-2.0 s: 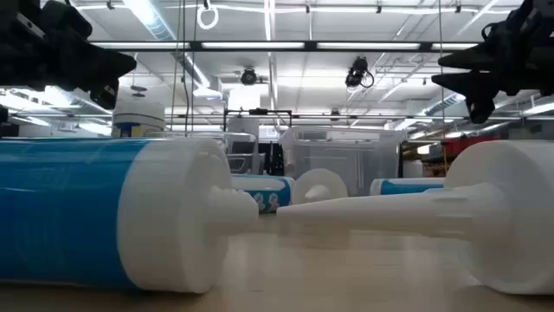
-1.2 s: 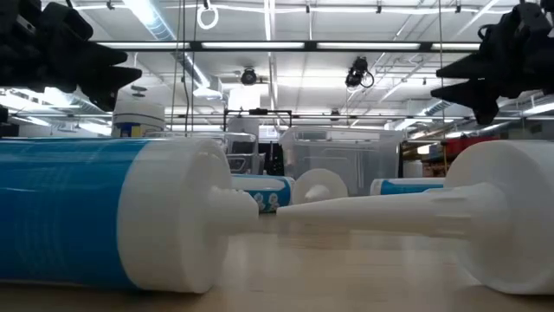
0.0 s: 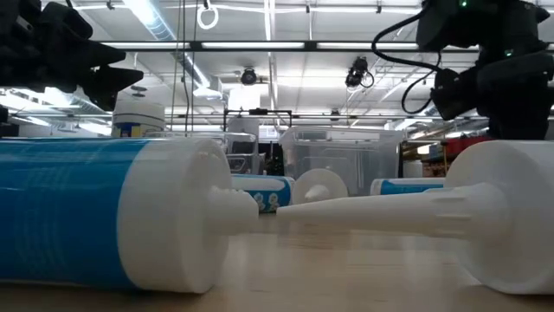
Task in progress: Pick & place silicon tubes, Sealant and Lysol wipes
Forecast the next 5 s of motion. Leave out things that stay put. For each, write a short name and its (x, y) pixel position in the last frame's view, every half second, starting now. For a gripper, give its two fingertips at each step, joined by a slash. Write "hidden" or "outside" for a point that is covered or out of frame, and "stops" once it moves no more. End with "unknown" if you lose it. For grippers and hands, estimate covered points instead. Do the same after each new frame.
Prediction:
blue and white silicone tube: (459, 198) (457, 198) (453, 197) (443, 178) (435, 122) (339, 34) (315, 29) (303, 25) (300, 23) (287, 20) (275, 16)
sealant tube with white nozzle: (320, 196) (320, 196) (320, 196) (315, 196) (304, 196) (325, 196) (339, 196) (339, 196) (330, 196) (318, 196) (312, 196)
robot's left gripper: (141, 79)/(124, 62) (141, 79)/(124, 62) (142, 77)/(124, 59) (141, 55)/(123, 35) (144, 47)/(126, 33) (160, 25)/(153, 31) (186, 3)/(188, 31) (212, 21)/(209, 54) (218, 20)/(215, 48) (222, 7)/(221, 45) (226, 6)/(224, 49)
robot's right gripper: (522, 174)/(522, 182) (539, 209)/(535, 210) (534, 219)/(523, 219) (505, 191)/(494, 190) (486, 126)/(475, 132) (362, 35)/(366, 58) (321, 9)/(328, 42) (314, 7)/(323, 41) outside/(320, 34) outside/(309, 34) outside/(290, 28)

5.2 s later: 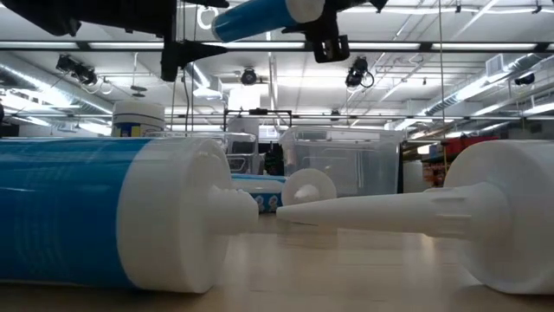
blue and white silicone tube: (270, 15) (265, 15) (264, 13) (260, 9) (255, 6) (245, 2) (233, 0) stops
sealant tube with white nozzle: (309, 196) (314, 196) (323, 196) (327, 196) (328, 196) (322, 196) stops
robot's left gripper: (230, 5)/(229, 49) (240, 14)/(241, 54) (241, 17)/(242, 46) (239, 21)/(241, 47) (237, 24)/(239, 50) (236, 28)/(240, 49) (233, 32)/(242, 38) (237, 36)/(246, 27) (238, 36)/(246, 27) (241, 35)/(248, 25) (242, 41)/(249, 31)
robot's right gripper: outside/(284, 24) outside/(278, 22) outside/(278, 23) outside/(277, 8) outside/(282, 15) outside outside outside outside outside outside

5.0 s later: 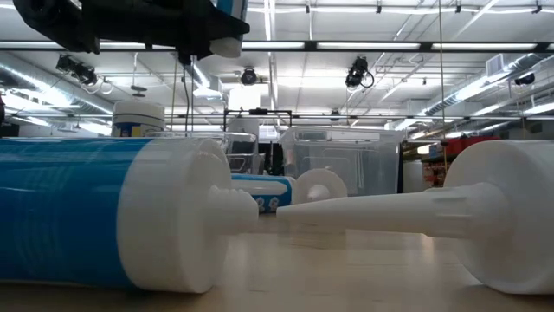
blue and white silicone tube: (232, 3) (232, 5) (241, 10) (262, 15) (301, 22) (322, 52) (334, 84) (340, 114) (346, 144) (348, 145) (348, 148)
robot's left gripper: (242, 41)/(249, 31) (241, 43)/(250, 32) (240, 44)/(249, 33) (238, 47)/(249, 35) (237, 52)/(248, 42) (236, 57)/(248, 48) stops
robot's right gripper: outside outside outside outside outside (307, 10)/(317, 18) (326, 49)/(336, 57) (341, 82)/(353, 87) (336, 105)/(348, 108) stops

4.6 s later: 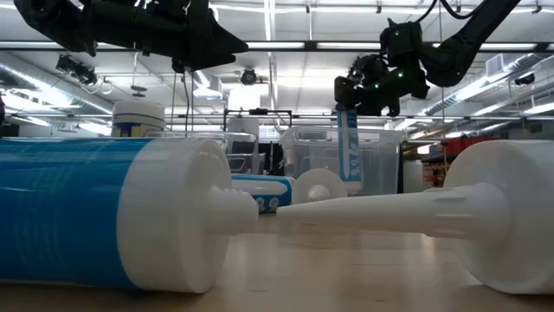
robot's left gripper: (236, 59)/(248, 50) (236, 59)/(248, 49) (236, 58)/(248, 48) (236, 58)/(248, 48) (236, 59)/(248, 49) (236, 59)/(248, 49) (237, 65)/(247, 55) (236, 70)/(245, 61) (235, 77)/(243, 69) (230, 91)/(238, 84) (230, 93)/(237, 87)
robot's right gripper: (337, 108)/(350, 111) (337, 109)/(350, 112) (333, 119)/(345, 122) (330, 120)/(344, 123) (326, 121)/(343, 125) (332, 103)/(352, 109) (344, 50)/(358, 65) (362, 14)/(363, 44) (416, 2)/(404, 44) outside/(475, 134) outside/(501, 146)

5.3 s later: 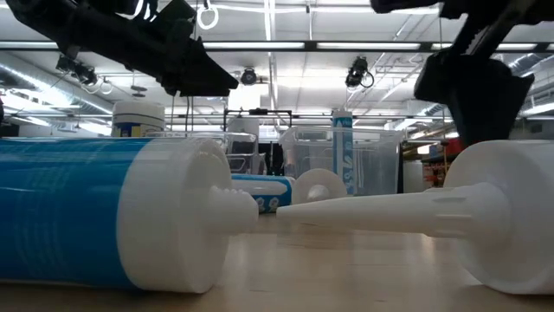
orange sealant tube with nozzle: (515, 216) (513, 214) (511, 212) (501, 152) (456, 42) (388, 3) (347, 2) (329, 2) hidden (223, 2) (222, 2)
robot's left gripper: (229, 94)/(237, 87) (229, 94)/(237, 88) (229, 94)/(237, 88) (229, 94)/(237, 88) (230, 93)/(237, 86) (230, 91)/(237, 84) (230, 81)/(237, 73) (240, 32)/(240, 13) outside outside outside
robot's right gripper: outside/(481, 169) outside/(494, 249) outside/(500, 252) (552, 163)/(477, 182) (394, 44)/(382, 46) outside outside outside outside outside outside

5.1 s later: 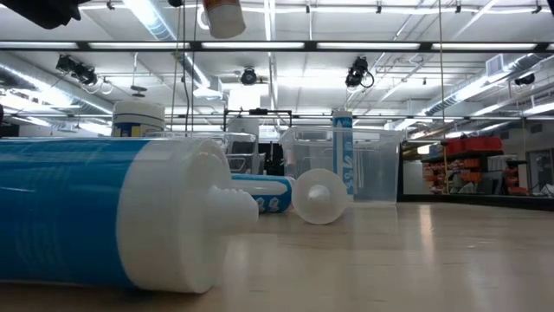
orange sealant tube with nozzle: (222, 3) (222, 3) (218, 3) (215, 3) (215, 5) (215, 26) (214, 58) (227, 91) (237, 112) (240, 126) (240, 126)
robot's left gripper: outside outside outside outside outside (226, 29)/(227, 19) (215, 68)/(222, 62) (233, 98)/(241, 94) (245, 120)/(253, 119) (243, 130)/(251, 128) (244, 129)/(252, 128)
robot's right gripper: outside outside outside outside outside outside (291, 52)/(291, 52) (284, 46)/(285, 47) stops

